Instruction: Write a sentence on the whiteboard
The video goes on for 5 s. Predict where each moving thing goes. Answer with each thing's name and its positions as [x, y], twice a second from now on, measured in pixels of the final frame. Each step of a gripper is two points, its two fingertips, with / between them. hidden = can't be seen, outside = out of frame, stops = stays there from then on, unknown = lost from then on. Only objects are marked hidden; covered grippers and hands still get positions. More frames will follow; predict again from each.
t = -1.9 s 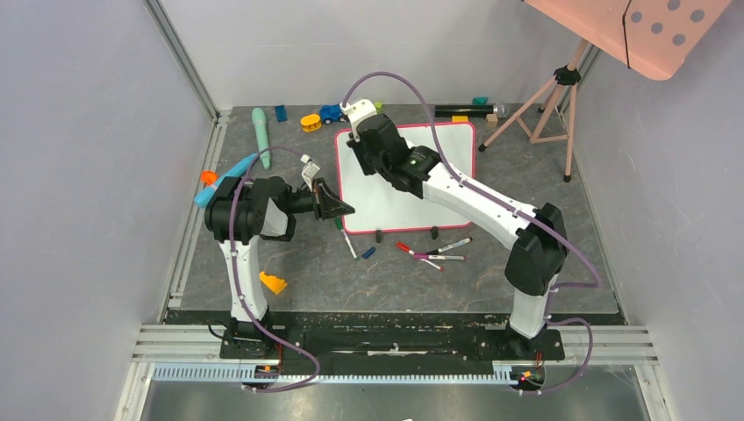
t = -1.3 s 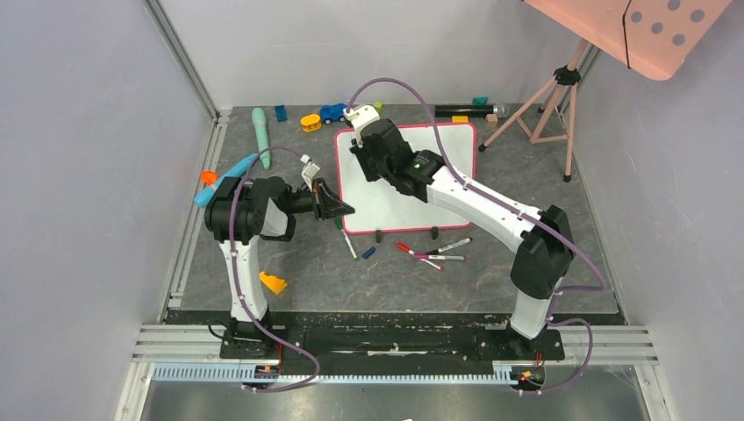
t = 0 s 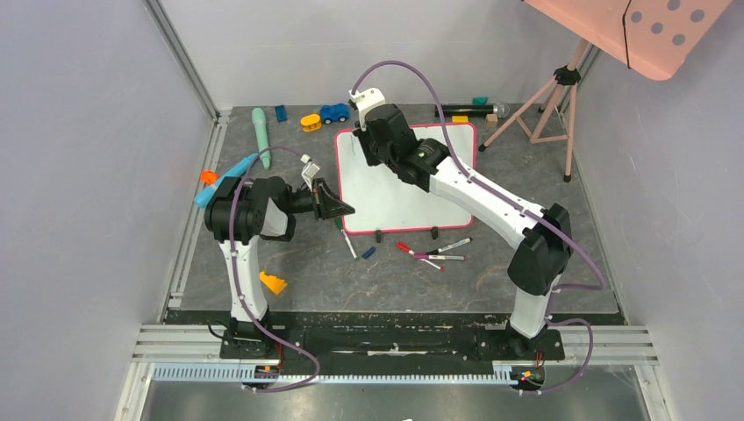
blue whiteboard marker: hidden hidden hidden hidden [367, 151] [369, 147] [369, 143] [369, 145] [374, 150] [378, 150] [384, 140]
robot's right gripper: [367, 144]/[368, 143] [369, 145]/[369, 144] [366, 150]/[367, 149] [367, 154]/[367, 154] [370, 162]/[371, 162] [365, 152]/[365, 152] [363, 151]/[364, 150] [366, 154]/[367, 154] [374, 160]/[374, 159] [376, 160]/[377, 160] [377, 144]/[377, 144]

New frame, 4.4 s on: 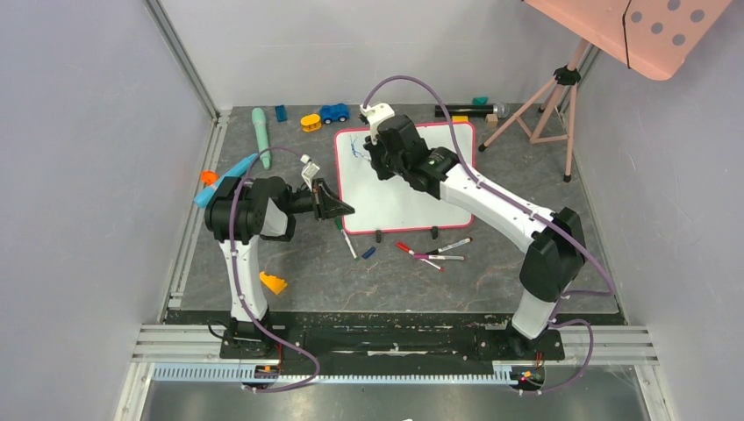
robot's right gripper: [376, 162]/[376, 161] [377, 146]/[378, 146] [376, 145]/[377, 145] [376, 146]/[377, 145] [377, 145]/[378, 145] [377, 145]/[378, 145] [375, 144]/[376, 144] [378, 150]/[378, 150] [379, 152]/[380, 151] [380, 159]/[381, 159] [377, 159]/[378, 158]

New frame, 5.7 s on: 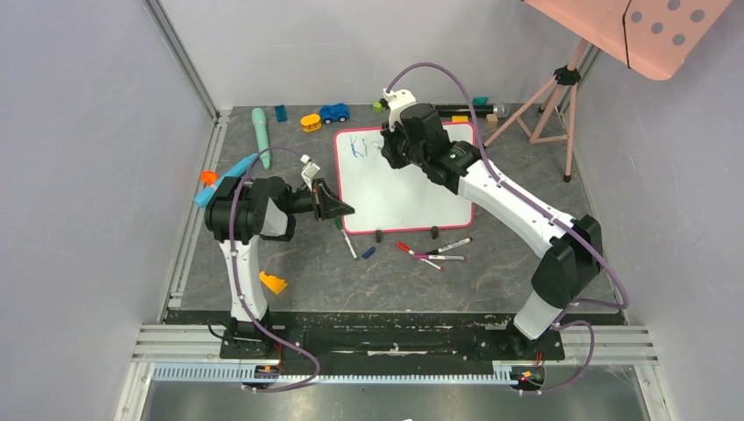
blue whiteboard marker: [391, 143] [390, 144] [390, 145] [391, 151] [391, 148] [393, 147] [395, 146] [397, 146] [398, 148] [400, 151] [408, 148]

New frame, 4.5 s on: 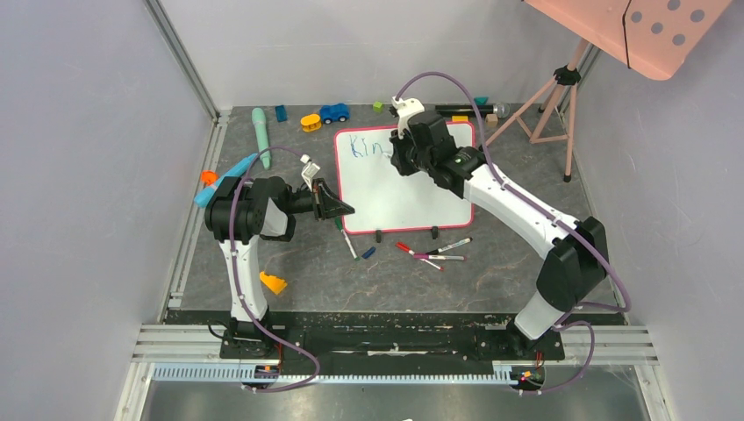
blue whiteboard marker: [400, 151] [409, 148] [415, 151] [413, 152] [406, 148] stops

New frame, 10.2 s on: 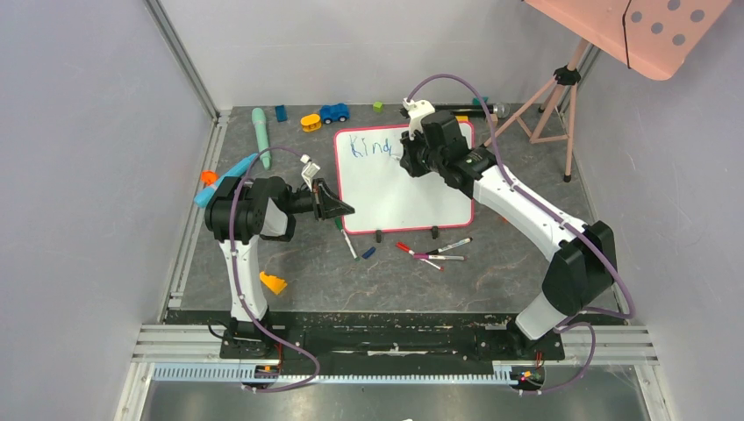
blue whiteboard marker: [409, 153] [409, 151] [410, 147] [411, 147] [414, 148] [416, 151] [417, 150] [420, 145] stops
robot's right gripper: [405, 161]/[405, 160] [405, 156]/[405, 156] [405, 152]/[406, 152] [407, 152]/[408, 151] [410, 153]/[411, 153] [412, 158]/[412, 158] [412, 155]/[412, 154] [414, 149]/[415, 149] stops

